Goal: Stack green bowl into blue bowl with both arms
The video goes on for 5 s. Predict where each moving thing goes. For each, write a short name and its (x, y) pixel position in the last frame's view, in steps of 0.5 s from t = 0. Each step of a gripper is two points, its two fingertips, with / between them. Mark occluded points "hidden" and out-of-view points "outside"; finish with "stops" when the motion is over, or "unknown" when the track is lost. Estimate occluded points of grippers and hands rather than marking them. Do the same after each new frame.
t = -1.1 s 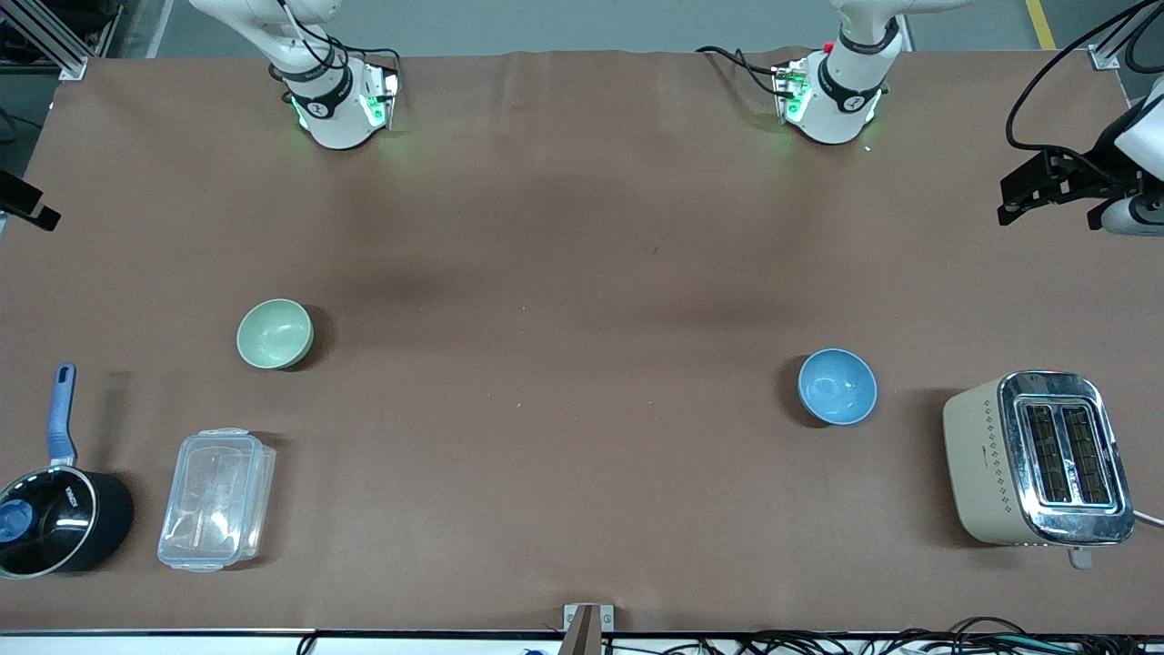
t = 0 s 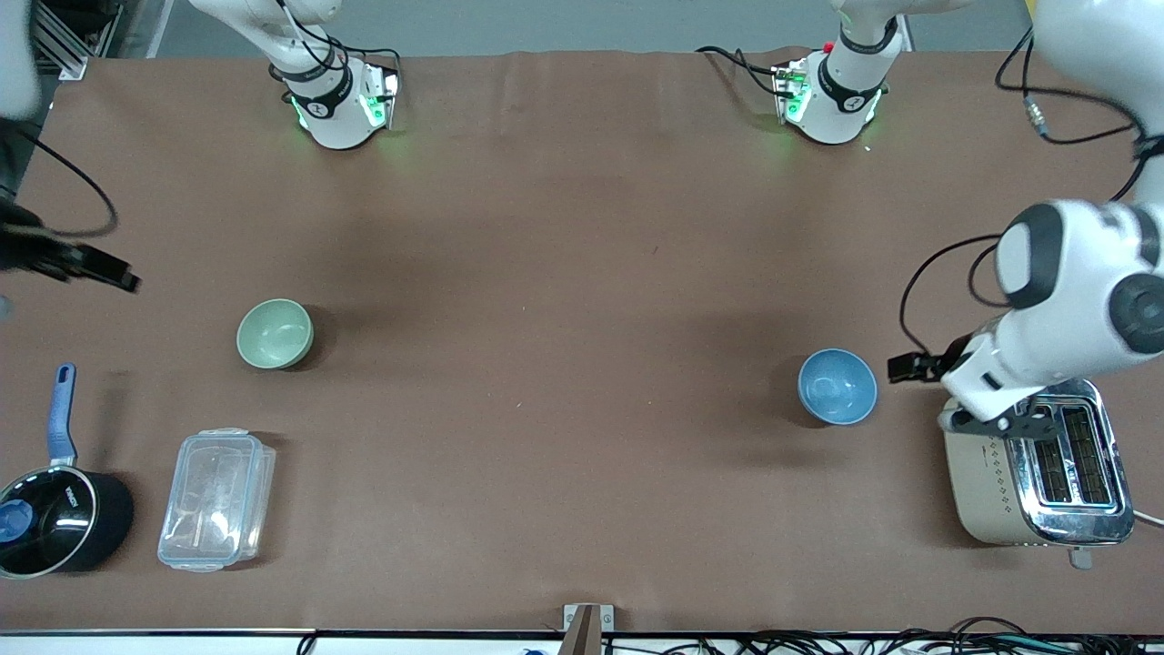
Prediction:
green bowl: (275, 333) (275, 333) (275, 333) (274, 338) (267, 340) (322, 342) (423, 341) (539, 332) (582, 337) stops
blue bowl: (837, 386) (828, 390) (819, 394) (764, 394) (627, 362) (580, 348) stops
robot's left gripper: (894, 379)/(953, 384) (851, 394)/(892, 397) (858, 394)/(865, 394) (811, 400)/(814, 400) (644, 354)/(646, 354) (605, 346)/(613, 346) (639, 380)/(684, 374) (842, 366)/(913, 356) (911, 317)/(989, 310) (990, 238)/(1075, 238) (990, 204)/(1074, 203)
robot's right gripper: (80, 280)/(140, 290) (179, 319)/(227, 327) (216, 333)/(256, 340) (232, 342)/(251, 345) (243, 336)/(245, 336) (255, 338)/(258, 339) (388, 326)/(391, 328) (518, 310)/(520, 311) (554, 320)/(556, 322) stops

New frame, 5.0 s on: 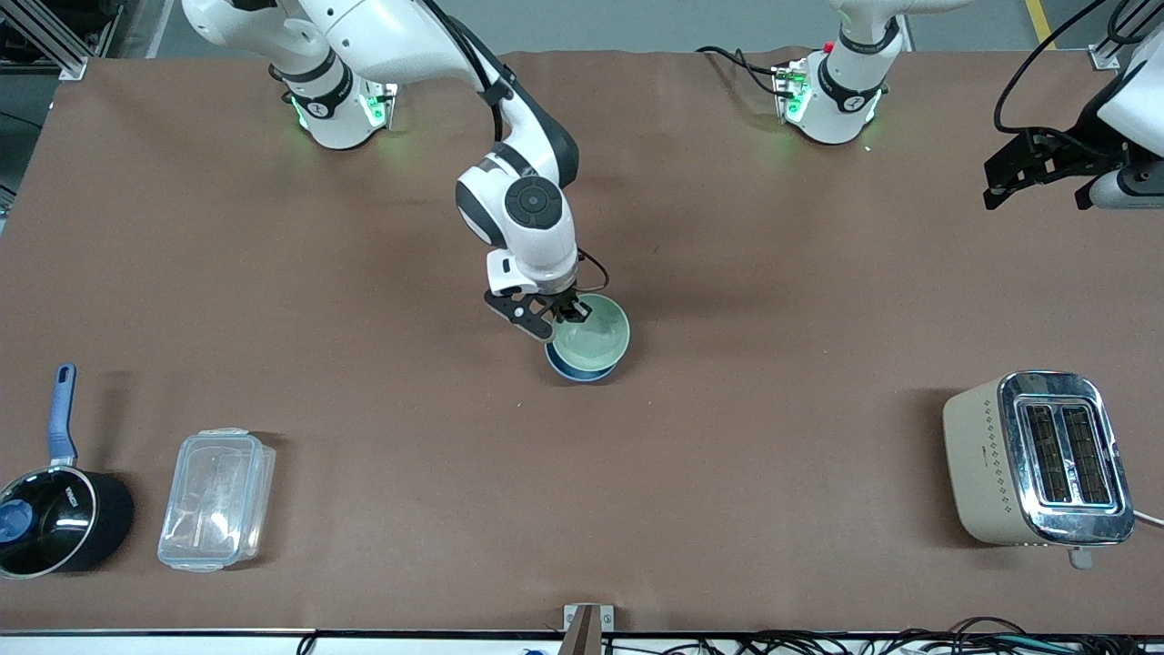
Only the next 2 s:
robot's right gripper: (559, 317)/(561, 318) (546, 328)/(551, 332) (497, 325)/(531, 352) (273, 293)/(324, 324) (41, 212)/(111, 228)

